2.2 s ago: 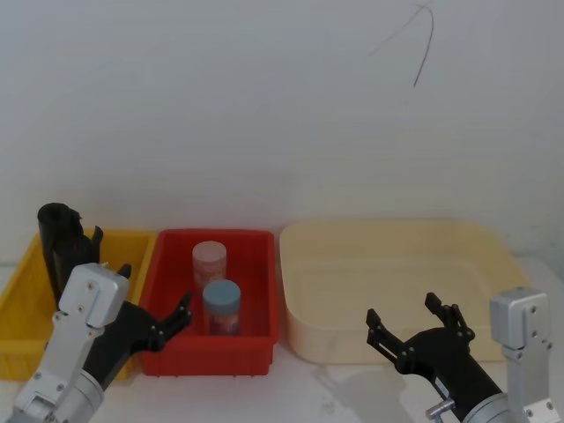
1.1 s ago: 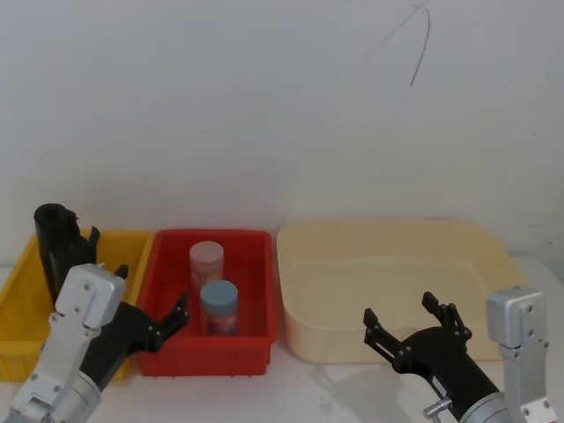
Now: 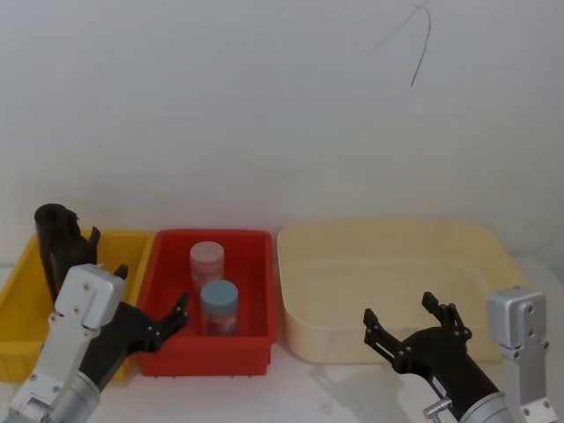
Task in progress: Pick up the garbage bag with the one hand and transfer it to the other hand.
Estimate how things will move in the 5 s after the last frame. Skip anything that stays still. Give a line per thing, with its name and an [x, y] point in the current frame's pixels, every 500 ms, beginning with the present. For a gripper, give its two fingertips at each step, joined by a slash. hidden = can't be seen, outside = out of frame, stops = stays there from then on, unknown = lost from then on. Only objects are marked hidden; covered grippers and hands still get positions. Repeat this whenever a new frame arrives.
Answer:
black garbage bag roll: [80, 292] [80, 292] [80, 292] [80, 292] [80, 292] [81, 292] [85, 291] [88, 290] [94, 281] [104, 251] [132, 219]
left gripper: [123, 269]/[185, 297] [101, 285]/[164, 313] [63, 292]/[127, 316] [43, 287]/[106, 312] [36, 278]/[99, 303] [35, 269]/[95, 295] [56, 266]/[102, 287] [77, 262]/[108, 279] [90, 253]/[115, 267] [99, 222]/[125, 237] [126, 188]/[152, 206]
right gripper: [368, 314]/[427, 297] [368, 314]/[427, 297] [369, 314]/[427, 297] [370, 314]/[428, 297] [371, 314]/[429, 298] [372, 314]/[430, 298] [372, 314]/[430, 298] [372, 314]/[430, 298] [372, 314]/[430, 298] [368, 311]/[426, 294] [354, 305]/[409, 284]

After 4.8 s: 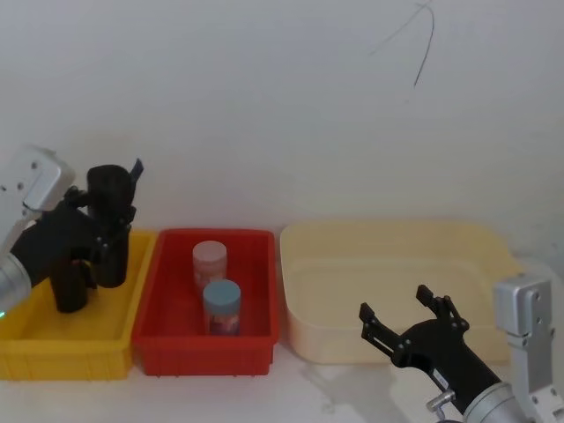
black garbage bag roll: [110, 226] [165, 208] [213, 199] [242, 209] [258, 227] [271, 238] [278, 245] [274, 255] [274, 262] [275, 267] [277, 271]
left gripper: [104, 196]/[131, 212] [159, 175]/[184, 196] [206, 163]/[232, 187] [234, 173]/[255, 204] [252, 187]/[269, 224] [265, 196]/[280, 236] [275, 202]/[287, 243] [272, 210]/[283, 256] [273, 216]/[283, 263] [275, 221]/[285, 267] [277, 225]/[287, 270]
right gripper: [364, 308]/[421, 290] [339, 300]/[390, 276] [315, 300]/[360, 269] [300, 295]/[342, 264] [292, 293]/[334, 263] [275, 310]/[316, 276] [256, 323]/[293, 287] [257, 322]/[298, 286] [255, 319]/[296, 286] [249, 315]/[289, 286] [247, 309]/[281, 286]

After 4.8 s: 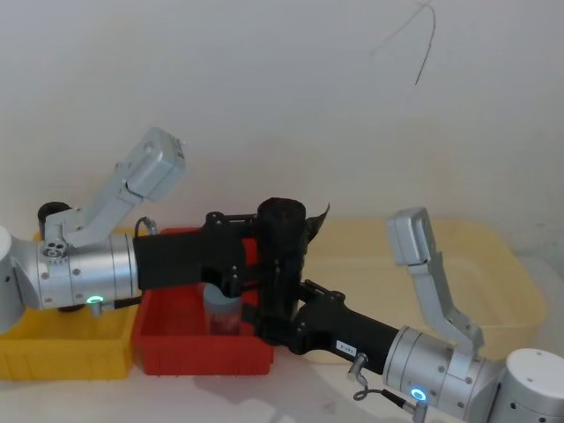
black garbage bag roll: [277, 270] [277, 272] [283, 267] [301, 251] [318, 242] [330, 263] [341, 283] [343, 294] [341, 300] stops
left gripper: [276, 224]/[286, 269] [279, 226]/[287, 271] [275, 222]/[288, 284] [249, 212]/[273, 267] [221, 205]/[255, 254] [187, 210]/[226, 252] [153, 215]/[197, 251] [140, 218]/[185, 252] [135, 220]/[181, 252] stops
right gripper: [246, 312]/[285, 286] [249, 306]/[276, 286] [253, 300]/[281, 281] [272, 282]/[300, 265] [292, 264]/[321, 250] [312, 249]/[346, 242] [333, 235]/[372, 233] [345, 217]/[389, 218] [335, 203]/[382, 197] [297, 216]/[345, 198] [244, 259]/[294, 228]

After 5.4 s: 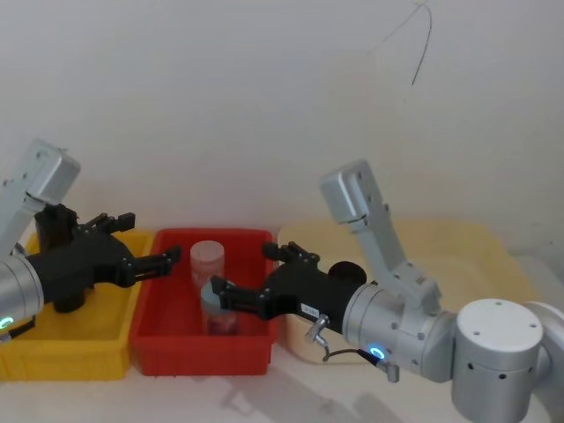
small jar with blue lid: [221, 310] [221, 310] [221, 310] [221, 310] [221, 310] [221, 310] [221, 310] [221, 310] [221, 310] [221, 309] [224, 282]
left gripper: [131, 221]/[177, 254] [131, 221]/[177, 254] [121, 224]/[168, 256] [105, 228]/[154, 258] [98, 230]/[148, 259] stops
right gripper: [214, 283]/[266, 249] [204, 296]/[254, 262] [201, 302]/[249, 269] [201, 298]/[249, 266] [196, 291]/[244, 260] [188, 293]/[235, 260] [186, 297]/[231, 264] [191, 302]/[236, 270] [195, 308]/[237, 278] [198, 306]/[232, 282] [202, 274]/[235, 255]

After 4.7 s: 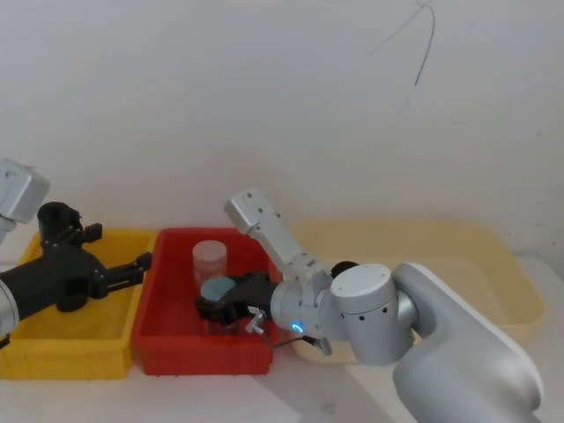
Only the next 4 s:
small jar with blue lid: [220, 308] [226, 265] [258, 212] [304, 191] [316, 275] [315, 295] stops
left gripper: [98, 231]/[148, 260] [98, 231]/[148, 260] [98, 231]/[148, 260] [98, 231]/[148, 260] [98, 231]/[148, 260] [103, 222]/[152, 252] [116, 214]/[163, 245] [130, 207]/[176, 239] [142, 201]/[186, 234]
right gripper: [198, 303]/[230, 282] [205, 255]/[239, 237] [240, 200]/[275, 186] [288, 177]/[323, 167] [305, 188]/[352, 174] [287, 197]/[339, 177] [275, 209]/[328, 187] [267, 222]/[321, 199] [260, 233]/[315, 209]

